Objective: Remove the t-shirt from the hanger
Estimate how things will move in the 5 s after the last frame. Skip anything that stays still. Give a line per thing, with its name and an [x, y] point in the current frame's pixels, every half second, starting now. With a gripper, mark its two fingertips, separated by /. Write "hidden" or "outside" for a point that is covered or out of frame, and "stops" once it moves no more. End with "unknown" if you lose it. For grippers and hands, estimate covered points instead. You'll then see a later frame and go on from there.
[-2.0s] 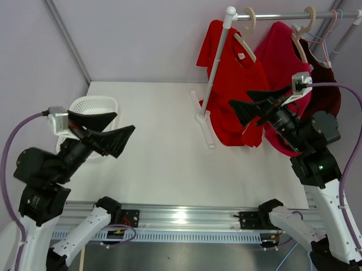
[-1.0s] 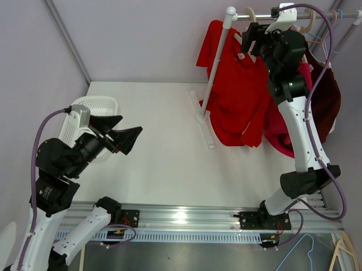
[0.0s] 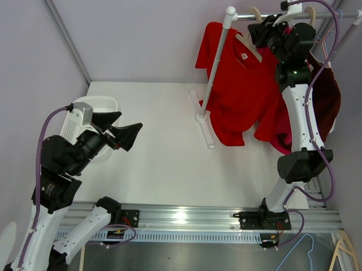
red t-shirt: [238, 86] [236, 87] [237, 86] [237, 87] [238, 87] [242, 87] [244, 104] [229, 129] [222, 139] [221, 140] [222, 143]
beige plastic hanger: [246, 56] [244, 56] [246, 56] [246, 56] [246, 56] [251, 56] [254, 77] [243, 94] [234, 100] [235, 98] [237, 98]
robot's left gripper: [122, 112]/[142, 122] [123, 111]/[142, 121] [123, 111]/[143, 121] [123, 111]/[143, 121] [123, 112]/[143, 121] [123, 112]/[143, 122] [126, 113]/[146, 123] [161, 122]/[179, 136] [187, 132]/[203, 151] [207, 136]/[218, 149] [206, 148]/[206, 148]
robot's right gripper: [249, 26]/[251, 26] [248, 24]/[249, 24] [245, 26]/[252, 24] [246, 33]/[247, 32] [247, 31]/[247, 31] [256, 26]/[257, 26] [254, 55]/[255, 56] [248, 73]/[248, 73] [246, 71]/[246, 71] [245, 68]/[245, 69] [253, 64]/[253, 65]

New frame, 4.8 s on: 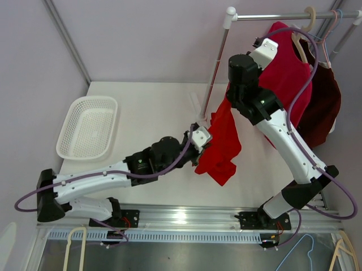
red t-shirt: [222, 140] [224, 147] [221, 146] [218, 147] [162, 114] [112, 82] [89, 78] [79, 88] [86, 111] [94, 123] [96, 127]
beige plastic hanger: [236, 96] [239, 101] [243, 103] [256, 92] [256, 78] [251, 62] [248, 58] [245, 58] [241, 55] [236, 52] [240, 54]
robot's left gripper: [212, 143]/[212, 143] [216, 180]/[216, 180] [206, 150]/[206, 150] [212, 141]/[212, 141] [142, 34]/[142, 34] [95, 10]/[95, 10] [63, 2]/[63, 2] [40, 18]/[40, 18] [61, 50]/[61, 50] [82, 98]/[82, 98] [94, 127]/[107, 113]
robot's right gripper: [246, 66]/[247, 67] [256, 63]/[257, 63] [254, 68]/[255, 68] [270, 60]/[271, 60] [256, 45]/[257, 45] [255, 29]/[255, 29] [247, 23]/[248, 23] [233, 35]/[254, 35] [241, 40]/[264, 40] [287, 29]/[311, 34] [309, 26]/[332, 30]

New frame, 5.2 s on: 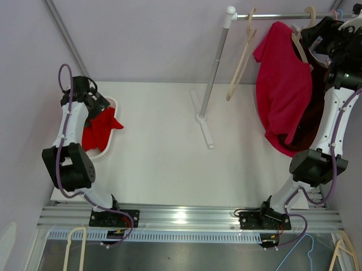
pink t-shirt: [284, 89] [284, 89] [283, 89] [279, 88] [279, 88] [280, 91] [278, 107] [271, 123] [260, 128] [260, 131] [261, 141]
maroon t-shirt: [315, 96] [315, 96] [315, 96] [315, 96] [315, 96] [315, 96] [314, 96] [311, 96] [309, 97] stops
white t-shirt: [317, 88] [317, 88] [317, 88] [317, 88] [317, 88] [315, 87] [312, 85] [310, 85] stops
beige plastic hanger: [299, 55] [299, 55] [297, 55] [293, 54] [291, 54] [292, 60] [292, 78] [284, 94] [266, 97] [265, 97] [268, 100]
robot's left gripper: [92, 123]/[106, 109] [92, 94]/[113, 82] [89, 92]/[113, 81] [89, 92]/[113, 83] [90, 91]/[116, 84] [92, 92]/[118, 85] [152, 102]/[178, 111] [202, 134]/[220, 156] [232, 150]/[245, 177] [254, 158]/[254, 158] [248, 185]/[248, 185]
robot's right gripper: [303, 31]/[323, 35] [302, 31]/[315, 33] [290, 32]/[296, 33] [292, 30]/[292, 30] [288, 31]/[289, 31] [293, 30]/[293, 30] [303, 52]/[303, 52] [292, 73]/[292, 73] [270, 74]/[271, 74] [268, 73]/[268, 73] [284, 69]/[284, 69]

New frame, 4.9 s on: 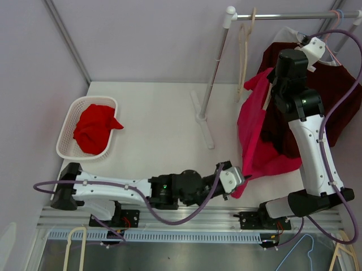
pink t-shirt: [261, 135] [261, 150] [258, 143] [256, 138] [240, 150] [230, 148] [163, 114] [100, 86] [78, 101] [81, 118] [93, 128]
maroon t-shirt: [308, 98] [304, 97] [301, 96] [298, 95] [296, 95] [294, 95] [285, 97] stops
beige plastic hanger: [268, 99] [270, 104] [279, 110] [294, 123] [280, 140] [275, 138] [275, 92] [277, 62] [271, 56] stops
robot's left gripper: [252, 175]/[252, 175] [245, 182]/[245, 182] [236, 133]/[236, 133] [230, 148]/[230, 148] [199, 149]/[199, 149] [186, 128]/[186, 128] [143, 31]/[143, 31] outside [3, 11]/[3, 11] [18, 37]/[18, 37] [71, 88]/[71, 88]
robot's right gripper: [281, 69]/[281, 70] [278, 69]/[279, 69] [288, 76]/[288, 76] [303, 80]/[303, 80] [282, 105]/[282, 105] [284, 108]/[284, 108] [277, 64]/[277, 64] [288, 31]/[288, 31] [273, 28]/[273, 28] [261, 31]/[272, 32] [266, 34]/[287, 36]

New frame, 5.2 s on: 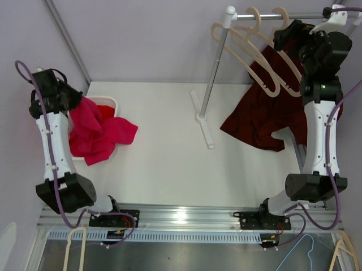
maroon t-shirt: [284, 98] [284, 98] [284, 98] [284, 98] [284, 98] [285, 97] [284, 97] [284, 97] [283, 96] [278, 96] [264, 94]
white t-shirt: [307, 85] [307, 85] [307, 85] [307, 85] [307, 85] [307, 85] [307, 85] [306, 85] [304, 85] [296, 85] [278, 89]
beige plastic hanger: [271, 55] [270, 54] [271, 53] [271, 52] [270, 53] [271, 54] [272, 55] [271, 56] [270, 56] [269, 55] [263, 55]
pink wire hanger: hidden [321, 44] [321, 44] [321, 44] [321, 44] [321, 44] [321, 44] [320, 44] [318, 43] [311, 43] [287, 43]
blue wire hanger: hidden [326, 41] [326, 41] [326, 41] [326, 41] [326, 41] [325, 41] [323, 41] [320, 41] [312, 40] [288, 41]
robot's left gripper: [83, 97]/[83, 97] [96, 121]/[107, 105] [90, 90]/[109, 77] [83, 97]/[104, 86] [83, 95]/[105, 84] [85, 95]/[106, 85] [86, 96]/[107, 85] [88, 95]/[109, 86] stops
robot's right gripper: [277, 32]/[300, 36] [316, 32]/[340, 39] [321, 36]/[336, 41] [316, 39]/[324, 43] [308, 36]/[318, 39] [309, 39]/[319, 43] [320, 35]/[331, 39] [319, 33]/[329, 36] [317, 34]/[322, 36] [311, 33]/[311, 33] [276, 38]/[278, 38]

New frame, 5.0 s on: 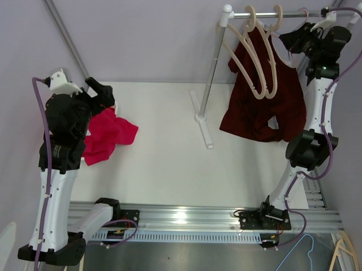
maroon t-shirt: [265, 94] [247, 99] [245, 99] [247, 100] [247, 100] [247, 100] [246, 100] [245, 100] [249, 101] [248, 102] [247, 103]
white t-shirt: [278, 88] [267, 103] [268, 103] [270, 104] [270, 104] [270, 104] [269, 103] [268, 101] [275, 95] [277, 93] [278, 102]
beige plastic hanger: [244, 55] [240, 58] [242, 56] [237, 54] [239, 55] [240, 55] [242, 55] stops
beige plastic hanger: [264, 55] [253, 56] [246, 56] [241, 54] [242, 55] [243, 55] [245, 55] stops
pink wire hanger: [288, 43] [265, 43] stops
blue wire hanger: [289, 41] [268, 41] [266, 41] [268, 41] [268, 41] [267, 41] [267, 41] [268, 41] [274, 40] [289, 39] [303, 59]
robot's left gripper: [88, 96]/[110, 87] [87, 98]/[109, 88] [88, 98]/[110, 89] [90, 99]/[111, 90] [90, 99]/[112, 91] [90, 99]/[112, 91] [90, 99]/[112, 91] [91, 99]/[113, 91] [92, 99]/[114, 91] [93, 99]/[114, 91] [122, 100]/[145, 103]
robot's right gripper: [279, 37]/[281, 37] [247, 46]/[253, 46] [248, 47]/[259, 47] [257, 48]/[271, 48] [265, 51]/[276, 52] [265, 53]/[274, 54] [261, 48]/[270, 48] [267, 38]/[272, 39] [272, 37]/[272, 37] [291, 31]/[291, 31] [308, 60]/[308, 60]

